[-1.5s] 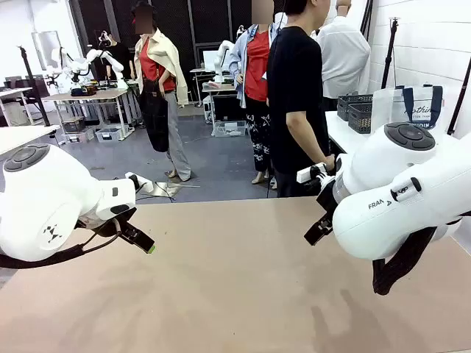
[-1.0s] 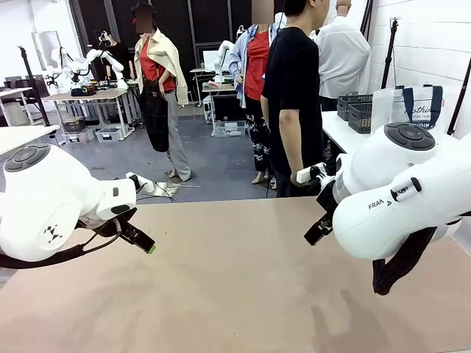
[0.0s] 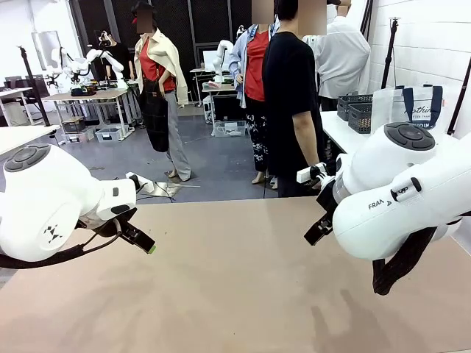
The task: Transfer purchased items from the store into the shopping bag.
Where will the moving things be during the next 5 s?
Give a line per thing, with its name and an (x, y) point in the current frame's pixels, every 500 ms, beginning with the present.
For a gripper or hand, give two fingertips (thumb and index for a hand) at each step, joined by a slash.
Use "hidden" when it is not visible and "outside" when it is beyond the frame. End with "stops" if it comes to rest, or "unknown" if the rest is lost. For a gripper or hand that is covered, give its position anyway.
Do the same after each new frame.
translucent shopping bag with navy handles: (409, 118) (410, 118) (411, 118) (389, 109) (362, 99) (333, 116) (265, 158) (234, 193) (235, 207) stops
hand on the left: (325, 179)/(322, 189) (349, 150)/(352, 158) (372, 121)/(383, 127) (357, 112)/(369, 114) (331, 109)/(344, 106) (293, 124)/(305, 121) (236, 140)/(243, 151) (216, 171)/(215, 193) (217, 176)/(216, 199) (213, 176)/(211, 197) (219, 171)/(214, 185)
hand on the right: outside outside (339, 129)/(336, 135) (330, 122)/(332, 128) (319, 113)/(327, 120) outside (287, 132)/(286, 149) (263, 179)/(267, 213) (263, 193)/(268, 223) (262, 175)/(276, 215) (300, 179)/(304, 190)

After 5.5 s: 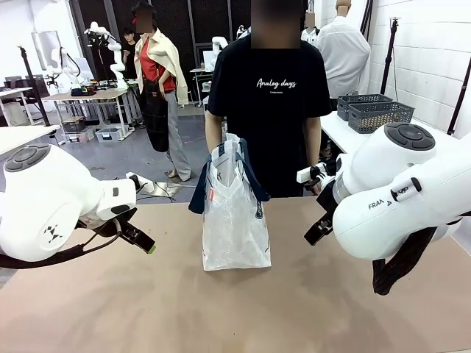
dark gray plastic basket: (380, 117) (380, 117) (380, 117) hidden hidden hidden (380, 117) (380, 117) (381, 115) (385, 113) (392, 114)
hand on the left: (220, 169)/(216, 184) (219, 169)/(215, 184) (227, 165)/(228, 180) outside outside outside (358, 133)/(362, 138) (363, 128)/(370, 133) (370, 114)/(380, 122) (370, 111)/(381, 120) (370, 110)/(382, 120)
hand on the right: (312, 184)/(317, 194) (304, 177)/(308, 188) (288, 141)/(293, 151) outside outside outside outside outside outside outside (353, 99)/(364, 101)
robot's left gripper: (151, 252)/(128, 237) (151, 252)/(128, 237) (151, 252)/(128, 237) (152, 252)/(129, 237) (173, 236)/(148, 227) (179, 187)/(153, 183) (188, 170)/(163, 166) (196, 151)/(168, 152) (212, 143)/(184, 148) (213, 146)/(187, 154) (220, 152)/(194, 161)
robot's right gripper: (334, 225)/(309, 243) (334, 225)/(309, 243) (334, 225)/(309, 243) (333, 225)/(309, 243) (314, 216)/(290, 234) (304, 168)/(276, 180) (294, 142)/(265, 153) (292, 144)/(261, 152) (276, 141)/(245, 146) (261, 147)/(230, 150) (263, 156)/(232, 159)

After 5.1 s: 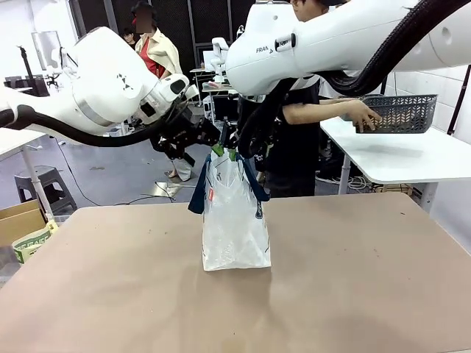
translucent shopping bag with navy handles: (235, 207) (235, 207) (235, 207) (234, 207) (234, 205) (235, 201) (240, 203) (244, 208) stops
dark gray plastic basket: (394, 114) (363, 142) (339, 171) (354, 198) (367, 217) (370, 225) stops
brown spiral notebook: hidden (357, 147) (335, 174) (346, 197) (356, 215) (358, 223) (357, 224) (366, 203) (397, 161) (403, 151) (377, 153)
yellow and black screwdriver: hidden hidden (358, 191) (372, 223) (388, 247) (393, 259) stops
hand on the left: (369, 110)/(382, 120) (323, 126)/(329, 143) (297, 143)/(300, 160) (309, 160)/(309, 180) (318, 174)/(316, 197) (320, 182)/(318, 206) (321, 184)/(317, 208) (325, 182)/(317, 200) (343, 204)/(344, 217) (359, 197)/(370, 211) (364, 173)/(378, 189)
hand on the right: (353, 99)/(364, 101) (328, 119)/(333, 125) (314, 140)/(326, 150) (329, 156)/(344, 168) (338, 169)/(354, 181) (346, 165)/(366, 176) (357, 177)/(381, 185) (374, 189)/(393, 194) (396, 151)/(419, 147) (397, 146)/(422, 147) (385, 171)/(408, 180)
robot's left gripper: (222, 156)/(196, 165) (225, 164)/(199, 173) (224, 167)/(205, 174) (220, 171)/(212, 174) (207, 173)/(207, 173) (192, 170)/(192, 170) (194, 174)/(194, 174) (197, 185)/(197, 185) stops
robot's right gripper: (263, 157)/(233, 160) (265, 161)/(234, 164) (259, 164)/(236, 166) (247, 171)/(240, 171) (259, 170)/(258, 170) (284, 166)/(284, 166) (295, 168)/(295, 168) (300, 171)/(299, 171) stops

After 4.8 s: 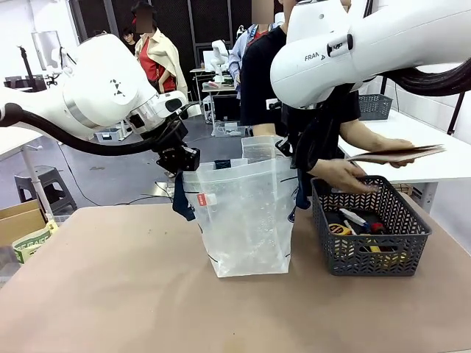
translucent shopping bag with navy handles: (244, 208) (244, 208) (244, 205) (243, 200) stops
brown spiral notebook: (396, 154) (349, 151) (317, 150) (311, 147) (290, 124) (255, 119) (240, 151) (243, 206) (244, 229) stops
yellow utility knife: (374, 248) hidden hidden (367, 238) (367, 197) (356, 156) (344, 139) (339, 136) hidden (233, 155) (238, 227)
black stapler: (383, 246) (383, 246) (381, 246) (380, 238) (378, 207) (362, 171) (348, 154) (341, 150) hidden (239, 158) (246, 224)
red pen: hidden hidden hidden (357, 224) (364, 187) (360, 148) (348, 132) (342, 129) hidden (242, 132) hidden
small dark red item: (375, 227) hidden hidden hidden (364, 227) stops
hand on the left: (364, 173)/(378, 189) outside outside outside outside (242, 105)/(230, 118) (232, 130)/(214, 142) (234, 169)/(217, 178) (238, 119)/(224, 135) (240, 115)/(236, 129) (240, 124)/(231, 137)
hand on the right: (394, 149)/(414, 158) (371, 203)/(401, 212) (358, 236)/(390, 244) (361, 231)/(393, 239) (364, 203)/(397, 214) (354, 161)/(375, 179) (343, 136)/(357, 161) (336, 133)/(349, 159) (284, 124)/(293, 136) (238, 144)/(254, 157) (229, 155)/(242, 163)
robot's left gripper: (197, 185)/(197, 185) (197, 185)/(197, 185) (198, 184)/(198, 184) (199, 170)/(199, 171) (200, 169)/(200, 169) (202, 167)/(202, 167) (203, 170)/(203, 170) stops

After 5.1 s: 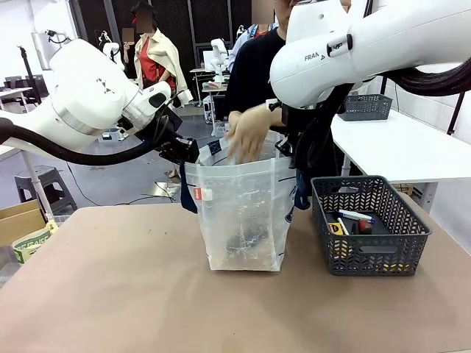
yellow utility knife: (239, 245) (232, 248) stops
yellow tape measure: (335, 230) (335, 230) (335, 230) (336, 231) (337, 231) hidden hidden (350, 215) (340, 155) hidden (239, 119)
yellowish tape roll: (343, 249) (343, 249) (343, 249) (343, 249) (343, 249) (343, 249) (343, 249) (355, 233) (353, 172) hidden (236, 125)
white marker with blue cap: (356, 216) (356, 216) (362, 219) (371, 223) (380, 228) (370, 227) (360, 226) (369, 219) (368, 224) (358, 206) hidden
small dark red item: (364, 227) (364, 227) (366, 227) (368, 228) (370, 229) hidden hidden (366, 224) (361, 227) (351, 210) hidden
thin white pen: (344, 227) (344, 227) (345, 225) (348, 220) (351, 216) (352, 218) (353, 221) (348, 204) (348, 157) hidden (229, 107)
hand on the left: (240, 125)/(230, 138) (311, 152)/(307, 165) (338, 178)/(340, 189) (335, 203)/(343, 211) (332, 229)/(345, 233) (333, 231)/(345, 234) (334, 233)/(344, 235) (352, 205)/(344, 229) (339, 147)/(345, 173) (269, 109)/(271, 125) (239, 108)/(233, 130)
hand on the right: (228, 157)/(241, 163) (315, 190)/(333, 192) (354, 209)/(375, 210) (359, 219)/(382, 221) (364, 229)/(389, 232) (361, 228)/(385, 233) (358, 227)/(380, 234) (356, 213)/(378, 229) (352, 232)/(378, 233) (311, 174)/(327, 180) (258, 124)/(269, 138)

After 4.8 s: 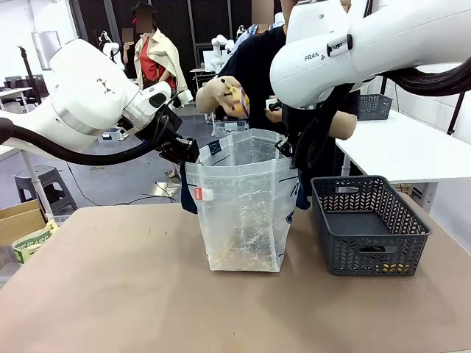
yellow tape measure: (242, 101) (233, 144) (250, 254) stops
yellowish tape roll: (236, 101) (235, 160) (262, 250) (263, 258) stops
white marker with blue cap: hidden (254, 146) hidden (230, 239) stops
small dark red item: hidden (249, 154) (231, 255) (234, 259) stops
thin white pen: (230, 90) (228, 131) hidden hidden hidden hidden hidden hidden hidden hidden hidden
yellow and black screwdriver: (392, 267) (392, 267) (392, 267) (392, 267) (392, 267) (392, 267) (386, 253) (349, 186) (274, 131) (236, 147) (244, 206)
black scissors: (372, 250) (372, 250) (372, 250) (372, 250) (372, 250) (372, 250) (370, 241) hidden (230, 120) (228, 145) (234, 205)
dark pen: (352, 211) (352, 211) (352, 211) (352, 211) (352, 211) hidden (355, 187) (345, 152) (290, 127) hidden hidden
hand on the left: (239, 88)/(237, 112) (239, 138)/(228, 158) (252, 157)/(229, 168) (266, 81)/(265, 90) (361, 228)/(353, 240) (361, 246)/(371, 254) (357, 237)/(366, 243) (330, 173)/(336, 182) (273, 119)/(267, 127) (245, 136)/(233, 142) (252, 124)/(244, 141)
hand on the right: (266, 114)/(274, 124) (247, 140)/(262, 159) (252, 124)/(258, 154) (349, 158)/(352, 179) (351, 206)/(363, 215) (352, 212)/(364, 220) (355, 191)/(358, 199) (348, 151)/(351, 159) (294, 120)/(292, 131) (254, 117)/(252, 140) outside

